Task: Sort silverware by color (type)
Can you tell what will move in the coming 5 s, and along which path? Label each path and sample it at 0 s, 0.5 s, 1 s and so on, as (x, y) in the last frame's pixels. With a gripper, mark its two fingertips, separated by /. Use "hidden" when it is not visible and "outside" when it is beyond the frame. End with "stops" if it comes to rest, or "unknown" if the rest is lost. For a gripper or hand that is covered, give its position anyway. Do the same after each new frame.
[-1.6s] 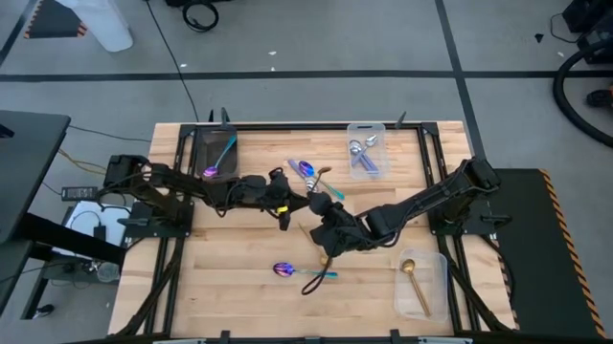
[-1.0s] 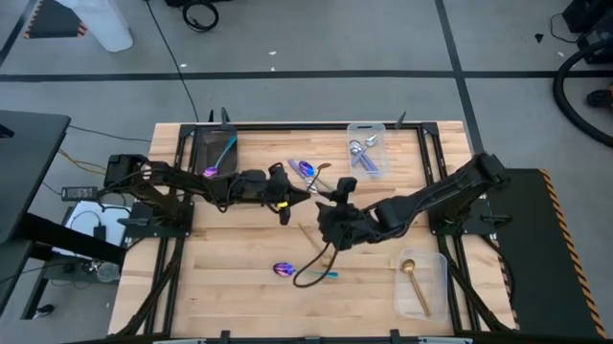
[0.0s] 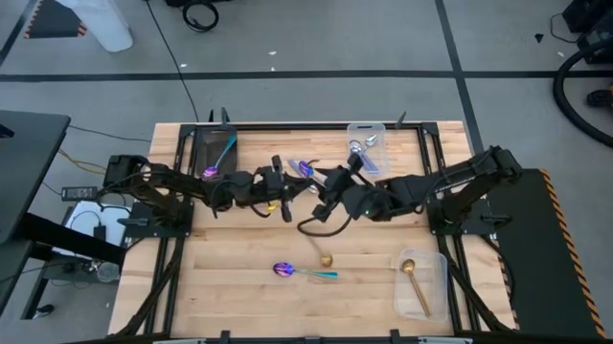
gold spoon: (310, 177) (309, 179) (308, 181) (313, 185) (330, 195) (348, 216) hidden hidden hidden hidden hidden
robot's left gripper: (313, 181)/(313, 182) (312, 180)/(313, 182) (312, 178)/(312, 181) (315, 180)/(317, 189) (316, 189)/(317, 200) (311, 177)/(313, 188) (311, 167)/(313, 178) (313, 165)/(315, 177) (313, 166)/(315, 177) (313, 166)/(315, 177) (313, 174)/(314, 185)
robot's right gripper: (310, 178)/(316, 169) (301, 173)/(306, 164) (301, 174)/(302, 173) (311, 183)/(312, 181) (330, 198)/(331, 196) (347, 224)/(349, 222) (369, 247)/(371, 246) (398, 266)/(400, 265) (418, 281)/(420, 280) (417, 291)/(419, 290) (418, 288)/(422, 287)

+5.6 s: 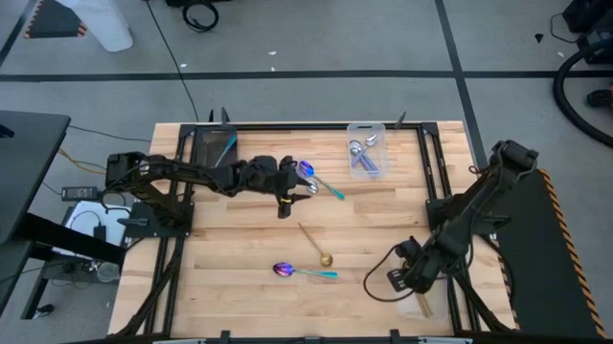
gold spoon: (316, 247) (316, 247) (316, 247) (316, 247) (316, 247) (316, 247) (316, 247) (314, 247) (318, 241) (326, 227) (333, 215)
robot's left gripper: (311, 186)/(311, 197) (306, 201)/(305, 212) (304, 219)/(301, 230) (303, 223)/(301, 234) (316, 232)/(312, 243) (323, 245)/(318, 254) (321, 248)/(315, 257) (315, 252)/(313, 254) (316, 246)/(315, 247) (330, 225)/(330, 226) (336, 202)/(335, 203)
robot's right gripper: (408, 287)/(414, 285) (383, 270)/(388, 268) (367, 251)/(371, 248) (358, 238)/(361, 235) (348, 237)/(351, 233) (351, 244)/(354, 240) (351, 243)/(354, 239) (351, 243)/(354, 239) (348, 234)/(351, 229) (341, 225)/(343, 218) (342, 229)/(344, 222)

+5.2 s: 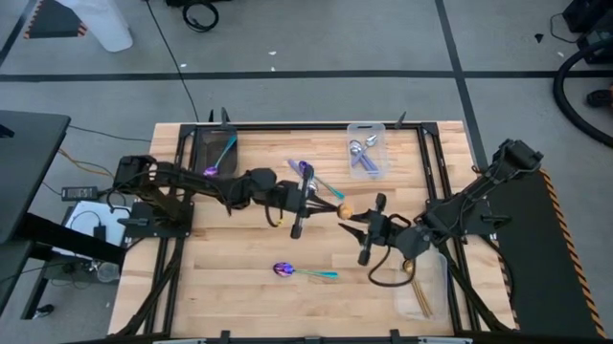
gold spoon: (336, 210) (339, 225) (341, 224) (341, 223) (342, 225) (339, 239) (351, 256) (372, 272) (396, 287) (413, 291) (416, 290)
robot's left gripper: (336, 208)/(335, 209) (336, 220)/(336, 222) (338, 219)/(338, 221) (340, 216)/(339, 219) (332, 204)/(330, 216) (312, 209)/(310, 219) (304, 213)/(302, 223) stops
robot's right gripper: (340, 224)/(342, 216) (324, 221)/(326, 213) (319, 222)/(320, 214) (320, 219)/(320, 217) (323, 225)/(324, 223) (331, 243)/(331, 242) (344, 265)/(345, 263) (374, 284)/(375, 283) (396, 300)/(397, 299) (424, 302)/(425, 300) (433, 296)/(435, 295)

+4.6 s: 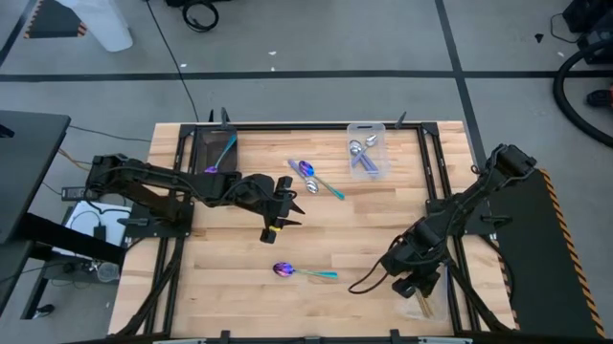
robot's left gripper: (304, 213)/(301, 223) (304, 213)/(301, 223) (304, 213)/(301, 223) (304, 213)/(301, 223) (304, 213)/(301, 223) (304, 213)/(301, 223) (297, 222)/(294, 232) (288, 237)/(285, 247) (282, 251)/(278, 260) (290, 253)/(287, 263) (284, 253)/(282, 263)
robot's right gripper: (428, 299)/(430, 298) (432, 295)/(434, 294) (430, 293)/(432, 292) (425, 297)/(427, 296) (423, 297)/(426, 295) (419, 298)/(425, 294) (407, 290)/(412, 287) (395, 280)/(400, 276) (376, 273)/(379, 270) (352, 239)/(353, 235) (338, 196)/(340, 191)

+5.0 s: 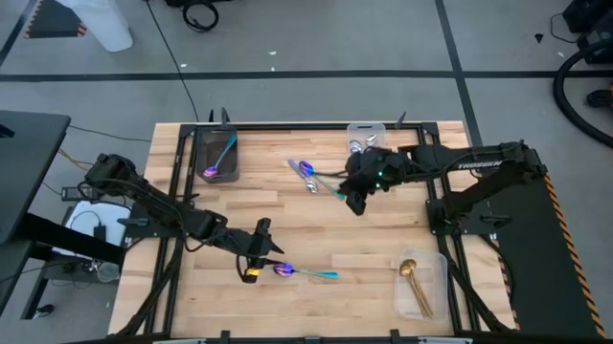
iridescent spoon: (320, 180) (320, 180) (320, 180) (320, 180) (320, 180) (320, 180) (320, 180) (320, 180) (321, 180) (316, 188) (316, 192)
silver spoon with lavender handle: (304, 177) (304, 177) (304, 177) (304, 177) (304, 177) (304, 177) (304, 177) (304, 177) (304, 177) (294, 186) (293, 188)
robot's left gripper: (284, 253)/(282, 263) (281, 257)/(279, 266) (284, 246)/(283, 256) (284, 246)/(283, 255) stops
robot's right gripper: (337, 193)/(340, 188) (333, 167)/(335, 162) (314, 171)/(317, 166) (309, 177)/(312, 172) (306, 177)/(309, 172) (309, 182)/(312, 176) (316, 183)/(320, 177) (324, 190)/(327, 184) (326, 193)/(329, 189) (327, 196)/(327, 196) (327, 199)/(327, 199)

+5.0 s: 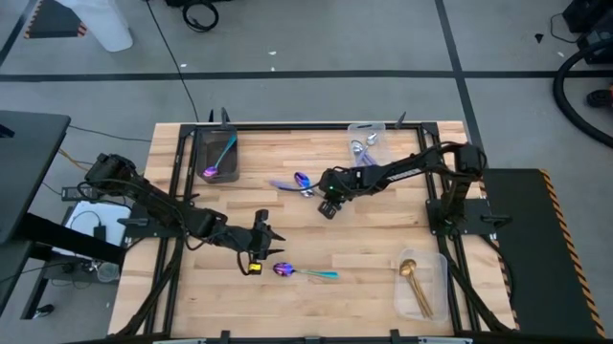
silver spoon with lavender handle: (293, 188) (293, 188) (293, 188) (293, 188) (292, 188) (291, 191) (290, 195) (289, 198) stops
robot's right gripper: (326, 199)/(326, 199) (326, 195)/(327, 193) (319, 189)/(323, 183) (325, 194)/(329, 188) (327, 196)/(329, 194) (327, 201)/(327, 200) (323, 202)/(324, 202) (317, 198)/(320, 193) (312, 203)/(315, 196) (314, 202)/(314, 201) (316, 204)/(317, 203)

